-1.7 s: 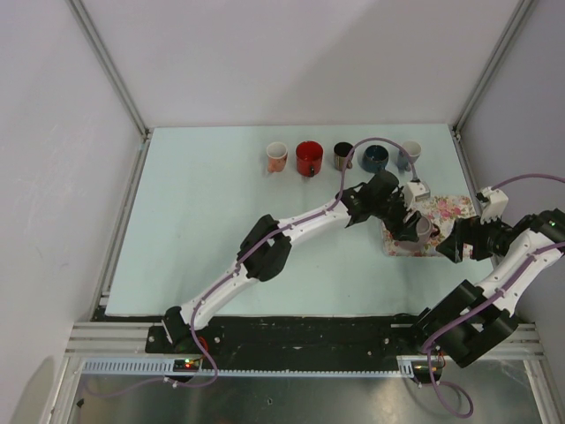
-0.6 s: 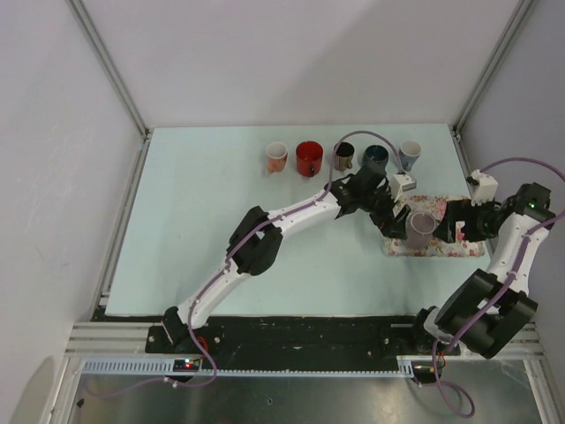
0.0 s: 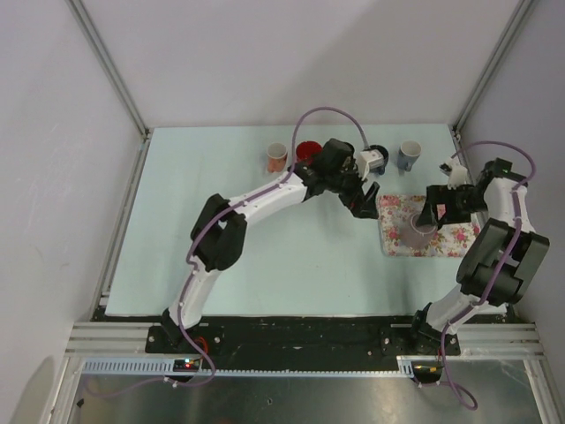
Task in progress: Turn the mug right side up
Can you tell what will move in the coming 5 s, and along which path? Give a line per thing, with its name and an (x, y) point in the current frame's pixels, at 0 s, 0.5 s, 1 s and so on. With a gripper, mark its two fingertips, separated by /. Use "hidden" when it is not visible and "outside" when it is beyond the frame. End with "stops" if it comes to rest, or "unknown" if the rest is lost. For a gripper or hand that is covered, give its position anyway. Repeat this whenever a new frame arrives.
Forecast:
mauve mug with black handle: (418, 230) (411, 232) (403, 233) (400, 234) (399, 235) (398, 235) (398, 230) (401, 209) (378, 194) (338, 192) (335, 192)
robot's left gripper: (365, 199)/(378, 216) (345, 203)/(358, 221) (343, 207)/(355, 225) (334, 214)/(344, 232) (320, 221)/(329, 239) (315, 218)/(324, 236) (314, 219)/(323, 237) (314, 219)/(323, 236) (323, 204)/(328, 225) (313, 200)/(318, 225) (295, 175)/(305, 204)
robot's right gripper: (417, 224)/(438, 222) (398, 229)/(418, 225) (420, 234)/(439, 222) (431, 233)/(444, 211) (419, 235)/(423, 212) (418, 239)/(420, 219) (415, 236)/(415, 234) (422, 224)/(422, 222) (392, 206)/(392, 204) (353, 206)/(353, 204) (349, 206)/(349, 205)

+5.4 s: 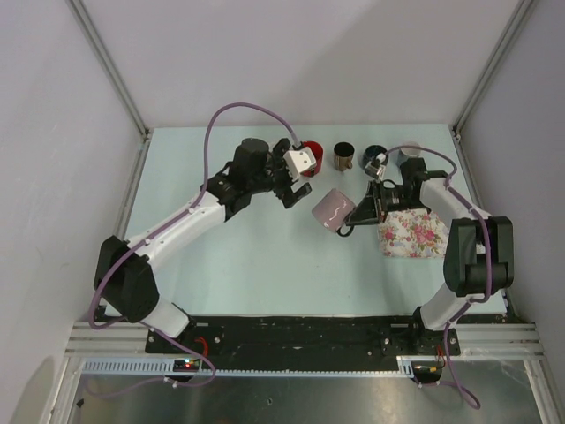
mauve mug with black handle: (334, 210) (334, 206) (335, 202) (335, 201) (334, 208) (333, 215) stops
robot's left gripper: (295, 162)/(309, 191) (305, 181)/(314, 209) (309, 188)/(317, 213) (312, 190)/(322, 211) (310, 192)/(323, 213) (312, 203)/(323, 225) (316, 197)/(327, 219) (323, 198)/(335, 217) (326, 205)/(338, 223) (329, 207)/(341, 223) (330, 205)/(342, 221)
robot's right gripper: (345, 221)/(346, 222) (345, 209)/(345, 209) (345, 206)/(345, 208) (345, 206)/(345, 208) (345, 207)/(345, 209) (340, 217)/(340, 219) (340, 221)/(340, 223) (341, 221)/(341, 223) (343, 220)/(343, 223) (346, 215)/(347, 226) (350, 211)/(354, 222)

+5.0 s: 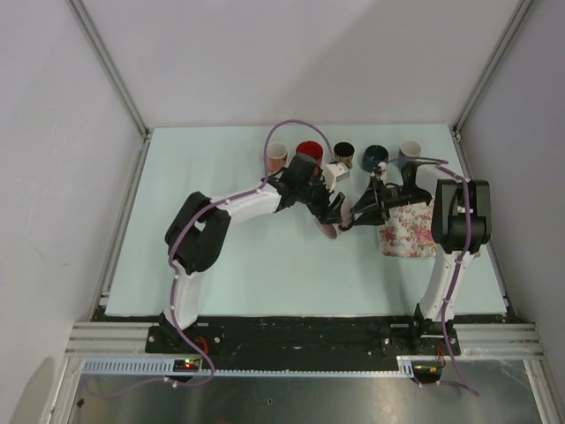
mauve mug with black handle: (335, 219) (336, 219) (336, 219) hidden hidden hidden (339, 217) (335, 225) (338, 218) (388, 170) (444, 154)
robot's left gripper: (331, 205)/(342, 221) (331, 207)/(343, 223) (331, 208)/(343, 223) (331, 208)/(343, 223) (331, 208)/(342, 223) (330, 208)/(342, 222) (330, 205)/(342, 219) (316, 194)/(330, 208) (280, 162)/(293, 178) (232, 161)/(249, 175) (202, 186)/(222, 197)
robot's right gripper: (351, 212)/(354, 222) (357, 228)/(368, 229) (370, 236)/(381, 215) (358, 236)/(359, 212) (352, 239)/(350, 220) (348, 230)/(347, 220) (347, 224)/(347, 220) (348, 230)/(347, 226) (355, 227)/(356, 223) (396, 185)/(400, 183) (448, 168)/(452, 168)

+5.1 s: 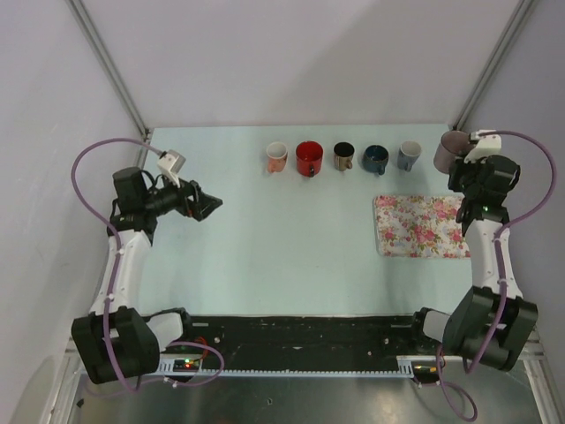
mauve mug with black handle: (453, 152) (451, 154) (443, 158) stops
robot's left gripper: (202, 189)/(221, 200) (199, 193)/(218, 206) (201, 198)/(219, 210) (202, 198)/(220, 211) (203, 198)/(220, 211) (203, 198)/(220, 211) (204, 198)/(221, 212) (204, 198)/(221, 212) (203, 198)/(221, 211) (179, 196)/(205, 208) (162, 209)/(196, 224)
robot's right gripper: (451, 167)/(455, 167) (452, 168)/(456, 168) (443, 167)/(447, 168) (439, 169)/(442, 169) (442, 168)/(445, 168) (441, 170)/(447, 170) (440, 173)/(450, 174) (440, 167)/(450, 168) (431, 176)/(460, 177) (430, 179)/(464, 175) (398, 241)/(435, 215)

